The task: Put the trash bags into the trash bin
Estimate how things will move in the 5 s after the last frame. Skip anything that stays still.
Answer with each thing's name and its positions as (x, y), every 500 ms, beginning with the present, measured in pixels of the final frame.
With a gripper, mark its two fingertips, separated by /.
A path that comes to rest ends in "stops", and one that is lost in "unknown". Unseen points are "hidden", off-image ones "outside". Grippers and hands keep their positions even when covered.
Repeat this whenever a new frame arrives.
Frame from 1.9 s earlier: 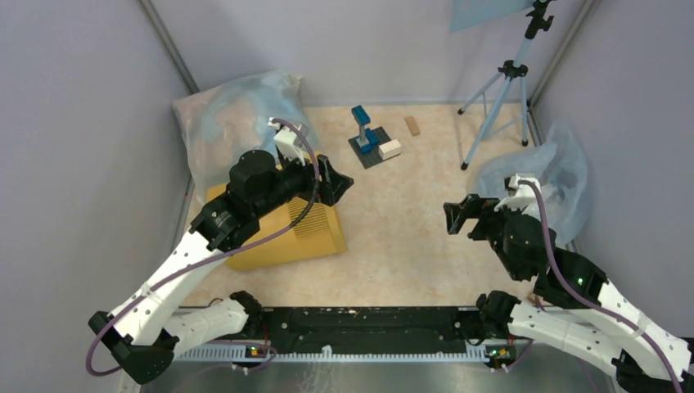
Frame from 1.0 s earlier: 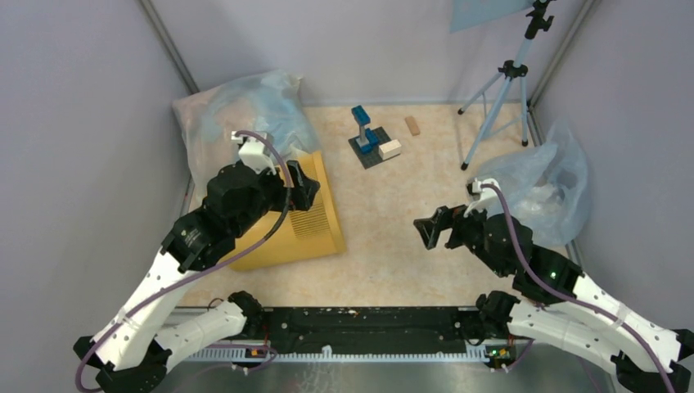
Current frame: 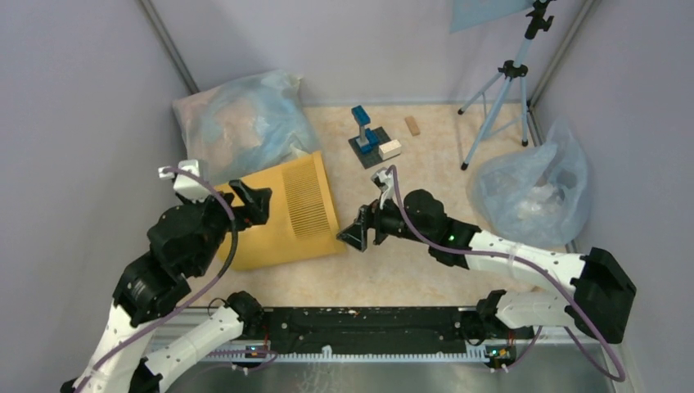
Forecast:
yellow trash bin: (280, 213) (314, 205) (347, 198) (376, 191) (378, 186) (378, 182) (366, 179) (345, 170) (346, 143) (348, 135) (348, 135)
toy brick model on dark plate: (373, 141) hidden hidden hidden hidden (373, 141) (373, 141) hidden (383, 127) stops
robot's left gripper: (236, 192)/(270, 188) (234, 198)/(267, 196) (254, 205)/(286, 208) (270, 211)/(300, 215) (275, 213)/(304, 216) (308, 224)/(332, 230) (310, 241)/(334, 242) (304, 233)/(329, 231) (305, 205)/(328, 197) (316, 209)/(335, 206) (337, 245)/(351, 248)
robot's right gripper: (337, 234)/(353, 220) (323, 221)/(323, 220) (367, 191)/(368, 190) (337, 193)/(357, 176) (373, 186)/(400, 165) (431, 172)/(467, 168) (388, 172)/(411, 169) (385, 154)/(418, 150) (439, 187)/(473, 188) (475, 192)/(508, 205) (486, 187)/(503, 197)

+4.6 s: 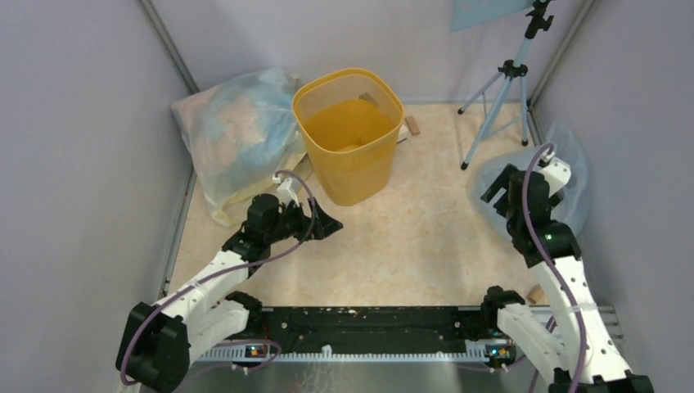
blue plastic bag: (535, 190) (535, 190) (535, 190) (532, 189) (500, 195) (427, 226) (421, 228) (422, 226) (420, 228) (420, 234) (441, 235)
clear plastic bag: hidden hidden hidden (536, 202) (501, 203) (434, 233) (431, 231) (428, 232) (416, 231) (407, 214) (405, 198)
robot's left gripper: (324, 225)/(342, 224) (339, 250)/(353, 254) (341, 248)/(354, 255) (339, 250)/(352, 258) (340, 251)/(353, 259) (348, 249)/(360, 257) (356, 239)/(370, 246) (365, 237)/(365, 237) (362, 251)/(362, 251) (364, 249)/(364, 249) (405, 246)/(405, 246)
robot's right gripper: (493, 189)/(521, 205) (479, 186)/(497, 194) (476, 183)/(490, 186) (482, 182)/(482, 182) (399, 201)/(399, 201) (391, 213)/(413, 204) (417, 231)/(441, 227) (411, 234)/(434, 232) (429, 238)/(429, 238) (409, 215)/(409, 215) (415, 205)/(415, 205)

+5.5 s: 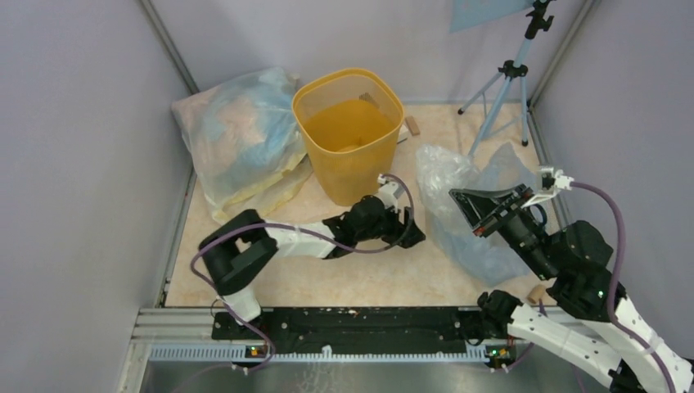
blue plastic bag: (491, 218) (492, 218) (492, 217) (497, 205) (510, 175) (513, 177) (514, 180) stops
clear plastic bag: (446, 185) (419, 202) (392, 219) (377, 225) (383, 215) (384, 222) (384, 229) (385, 236) (382, 237) (375, 247) (363, 249)
robot's left gripper: (409, 230)/(425, 236) (350, 236)/(372, 244) (330, 242)/(357, 247) (333, 237)/(360, 238) (342, 227)/(367, 227) (358, 223)/(358, 223) (359, 242)/(359, 242) (352, 246)/(352, 246) (317, 240)/(335, 241) (344, 216)/(366, 230) (357, 224)/(357, 224)
robot's right gripper: (452, 187)/(452, 187) (398, 207)/(427, 202) (443, 227)/(474, 239) (465, 235)/(488, 255) (483, 171)/(501, 185) (444, 189)/(467, 194) (406, 240)/(423, 237) (420, 243)/(420, 243) (428, 237)/(428, 237) (409, 246)/(409, 246) (410, 243)/(410, 243)

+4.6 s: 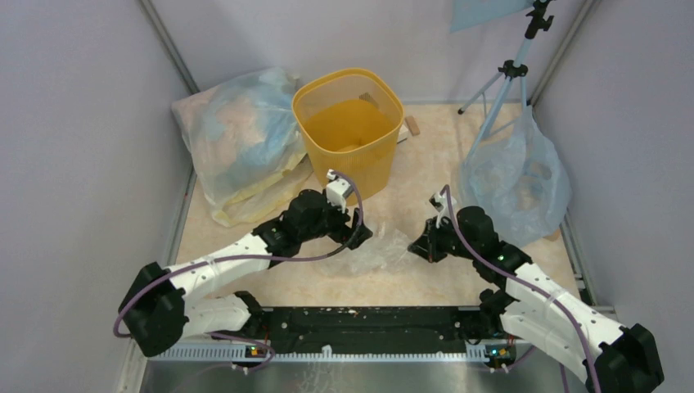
clear plastic bag: (372, 251) (360, 249) (347, 247) (337, 245) (337, 244) (338, 244) (347, 237) (358, 226) (362, 218) (361, 211) (366, 210)
robot's left gripper: (352, 219)/(371, 233) (346, 218)/(346, 218) (305, 199)/(305, 199) (316, 211)/(316, 211) (315, 214)/(315, 214) (316, 212)/(316, 212) (306, 202)/(306, 202) (284, 191)/(284, 191) (284, 189)/(284, 189) (302, 191)/(302, 191) (297, 210)/(297, 210)
robot's right gripper: (409, 247)/(409, 247) (415, 239)/(415, 239) (408, 235)/(432, 231) (368, 241)/(387, 236) (376, 233)/(399, 240) (370, 242)/(392, 252) (388, 251)/(388, 251) (437, 246)/(437, 246) (447, 235)/(447, 235) (407, 219)/(407, 219) (440, 196)/(440, 196)

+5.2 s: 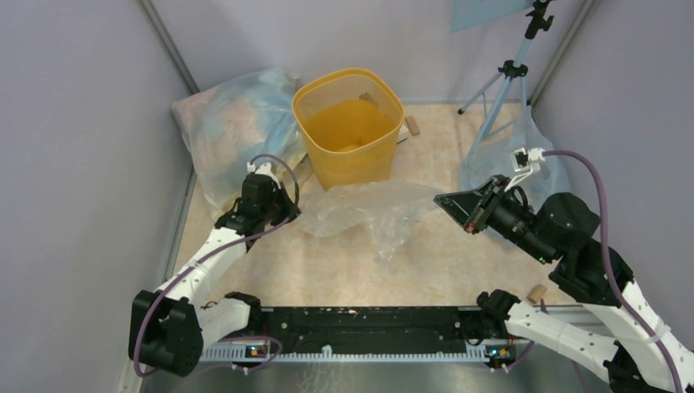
clear plastic bag: (371, 214) (358, 198) (352, 197) (370, 239) (370, 245) (374, 248) (366, 220) (374, 224) (384, 234) (386, 227) (381, 219)
robot's left gripper: (300, 210)/(300, 210) (290, 184)/(290, 184) (303, 176)/(303, 176) (324, 223)/(324, 223) (327, 229)/(327, 229) (340, 235)/(340, 235) (310, 207)/(328, 219) (310, 215)/(329, 227) (323, 223)/(338, 239) (335, 215)/(350, 233) (352, 224)/(356, 229)
robot's right gripper: (436, 195)/(436, 195) (440, 205)/(441, 205) (400, 212)/(426, 207) (376, 240)/(395, 231) (361, 228)/(376, 241) (356, 221)/(358, 229) (368, 211)/(368, 211) (382, 232)/(382, 232) (401, 220)/(401, 220) stops

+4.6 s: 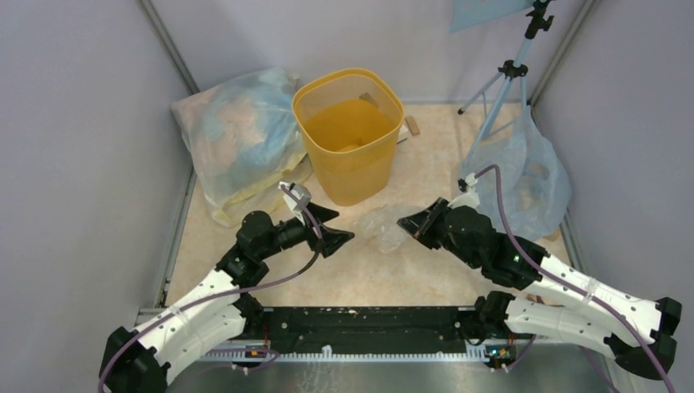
clear plastic bag: (386, 226) (379, 217) (373, 208) (367, 200) (370, 201) (373, 203) (373, 204) (362, 215) (351, 216) (355, 207) (380, 187)
robot's left gripper: (340, 214)/(354, 233) (353, 224)/(353, 224) (340, 204)/(340, 204) (341, 206)/(341, 206) (345, 207)/(345, 207) (322, 201)/(322, 201) (301, 195)/(301, 195) (326, 196)/(326, 196) (324, 186)/(324, 186) (305, 174)/(305, 174) (286, 187)/(316, 197)
robot's right gripper: (400, 220)/(400, 220) (399, 221)/(399, 221) (386, 205)/(414, 201) (381, 221)/(407, 204) (355, 201)/(383, 189) (414, 181)/(419, 181) (439, 184)/(448, 184) (382, 204)/(403, 188) (361, 210)/(375, 187) (385, 172)/(385, 172) (416, 153)/(416, 153)

